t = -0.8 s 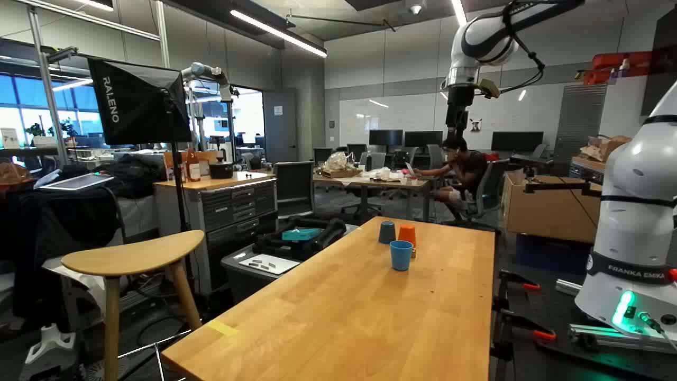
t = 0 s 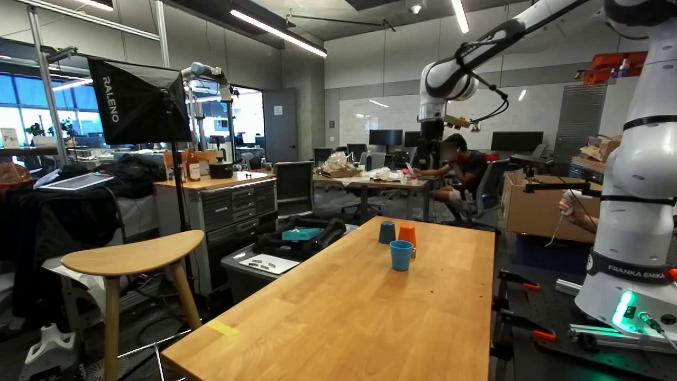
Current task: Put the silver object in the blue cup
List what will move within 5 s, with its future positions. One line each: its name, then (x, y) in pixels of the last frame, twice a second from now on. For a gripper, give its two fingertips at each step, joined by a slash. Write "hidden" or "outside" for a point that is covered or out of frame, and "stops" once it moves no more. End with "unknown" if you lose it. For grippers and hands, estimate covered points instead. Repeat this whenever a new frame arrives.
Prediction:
small silver object: (414, 253) (414, 253) (414, 253) (414, 253) (414, 253) (414, 251) (414, 240) (415, 230) (416, 232) (410, 234) (403, 234)
gripper: (436, 169)/(425, 170) (422, 200)/(410, 204) (424, 218)/(410, 224) (426, 238)/(411, 246) (424, 248)/(411, 255) (420, 251)/(414, 254) (416, 240)/(411, 242) (419, 230)/(415, 231) (422, 234)/(418, 235) (415, 236)/(411, 236) (406, 237)/(402, 238)

